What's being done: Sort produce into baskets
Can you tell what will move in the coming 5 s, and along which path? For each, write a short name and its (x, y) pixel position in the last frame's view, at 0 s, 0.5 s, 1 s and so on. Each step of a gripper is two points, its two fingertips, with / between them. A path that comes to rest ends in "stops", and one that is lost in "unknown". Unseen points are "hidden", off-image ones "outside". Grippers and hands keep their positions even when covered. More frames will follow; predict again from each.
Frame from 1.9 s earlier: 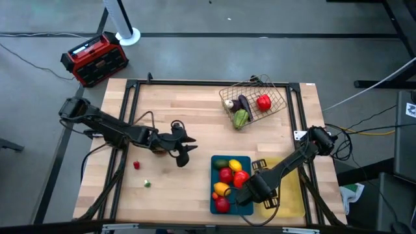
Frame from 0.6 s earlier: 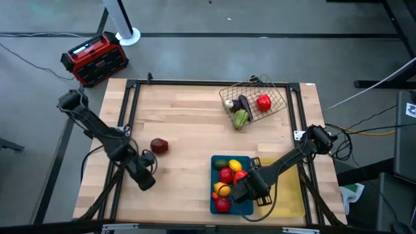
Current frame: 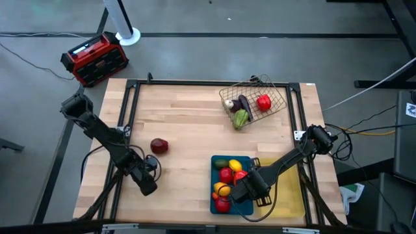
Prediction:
robot's left gripper: (145, 181)/(148, 185) (147, 182)/(150, 186) (146, 184)/(147, 187) (139, 184)/(142, 192) (136, 184)/(140, 192) (138, 185)/(140, 190) (142, 189)/(143, 191) (148, 189)/(148, 189) (147, 187)/(148, 190) (142, 182)/(145, 190) (138, 181)/(140, 189)
robot's right gripper: (260, 188)/(257, 177) (260, 188)/(257, 177) (260, 188)/(257, 177) (259, 187)/(256, 176) (259, 186)/(255, 175) (260, 186)/(257, 174) (257, 171)/(255, 159) (254, 158)/(255, 146) (254, 158)/(254, 145) (254, 158)/(254, 145) (255, 158)/(257, 147)

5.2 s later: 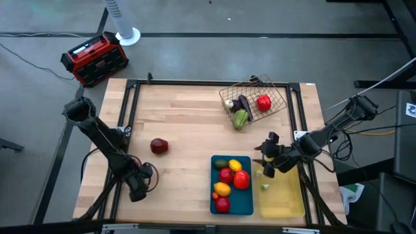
small green-and-white vegetable piece: hidden hidden hidden (204, 157) (205, 155) (207, 151) stops
robot's left gripper: (137, 181)/(139, 189) (136, 182)/(137, 186) (156, 189)/(157, 193) (199, 172)/(199, 175) (208, 152)/(209, 155) stops
robot's right gripper: (253, 160)/(255, 150) (250, 161)/(252, 151) (246, 161)/(248, 151) (232, 166)/(233, 154) (216, 160)/(218, 149) (208, 158)/(209, 146) (206, 156)/(207, 144) (205, 158)/(206, 146) stops

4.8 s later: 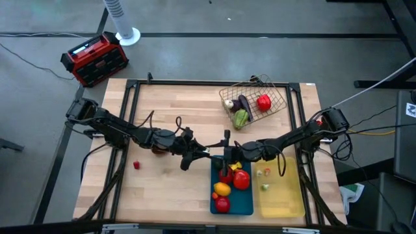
small green-and-white vegetable piece: (207, 150) (207, 150) (207, 149) (208, 149) (209, 148) (220, 148) (256, 164) hidden (261, 168) stops
robot's left gripper: (209, 151)/(209, 154) (209, 151)/(209, 154) (209, 148)/(210, 151) (209, 147)/(210, 151) (209, 144)/(210, 152) (209, 142)/(210, 150) (208, 144)/(208, 152) (188, 153)/(189, 161) (145, 157)/(150, 163) (134, 159)/(141, 165) (132, 161)/(140, 168)
robot's right gripper: (204, 155)/(205, 148) (205, 155)/(205, 148) (205, 155)/(205, 147) (205, 155)/(205, 148) (206, 154)/(207, 146) (220, 151)/(220, 143) (254, 170)/(252, 164) (268, 170)/(269, 164) (268, 172)/(270, 163) stops

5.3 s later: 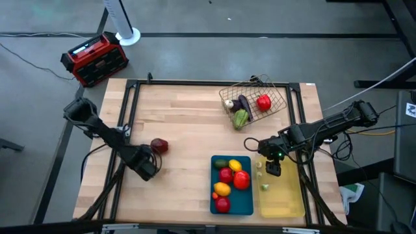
small red strawberry: hidden hidden hidden (202, 162) (204, 157) (205, 155) (207, 156) (211, 156) (214, 157) hidden hidden
robot's left gripper: (133, 163)/(140, 169) (140, 169)/(144, 173) (168, 188)/(171, 192) (200, 168)/(201, 171) (205, 158)/(206, 161) (206, 156)/(207, 159) (206, 156)/(207, 160) (206, 154)/(207, 161) (205, 154)/(205, 162) stops
robot's right gripper: (266, 169)/(268, 160) (258, 167)/(259, 158) (241, 164)/(241, 153) (225, 168)/(222, 155) (211, 165)/(209, 153) (202, 164)/(201, 152) (202, 162)/(201, 153) (202, 161)/(202, 154) (212, 160)/(211, 153) (244, 170)/(242, 163) (269, 174)/(268, 168)

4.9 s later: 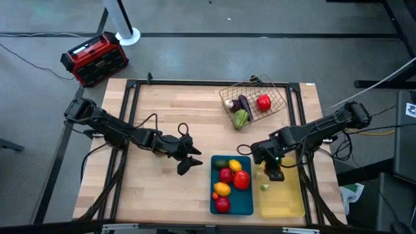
dark red apple: (159, 146) (159, 146) (159, 146) (159, 146) (159, 146) (159, 146) (159, 146) (159, 146) (159, 146) (178, 151) (197, 156)
robot's left gripper: (201, 154)/(202, 163) (201, 154)/(202, 163) (202, 152)/(203, 162) (202, 150)/(202, 165) (189, 136)/(189, 152) (163, 134)/(166, 148) (161, 136)/(168, 147) (154, 137)/(160, 150) (156, 139)/(162, 152) (155, 144)/(161, 155) (191, 145)/(194, 153)

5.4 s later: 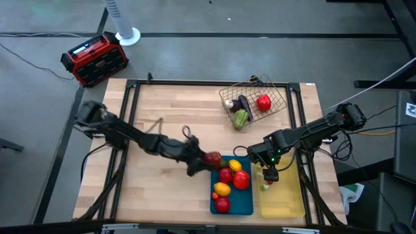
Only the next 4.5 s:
dark red apple: (212, 160) (220, 167) (225, 171) (225, 173) (226, 181) (229, 186) (233, 191) (237, 199) (239, 203) (239, 203)
robot's left gripper: (210, 156)/(212, 165) (224, 165)/(227, 175) (223, 168)/(225, 180) (224, 167)/(225, 179) (225, 164)/(226, 178) (216, 139)/(217, 153) (174, 99)/(175, 117) (161, 111)/(161, 126) (162, 117)/(162, 133) (165, 119)/(165, 135)
robot's right gripper: (267, 176)/(267, 165) (266, 176)/(266, 164) (265, 173)/(265, 162) (265, 173)/(265, 162) (265, 173)/(265, 162) (265, 168)/(265, 156) (266, 146)/(267, 133) (266, 132)/(268, 124) (257, 134)/(257, 133) (251, 128)/(251, 127)

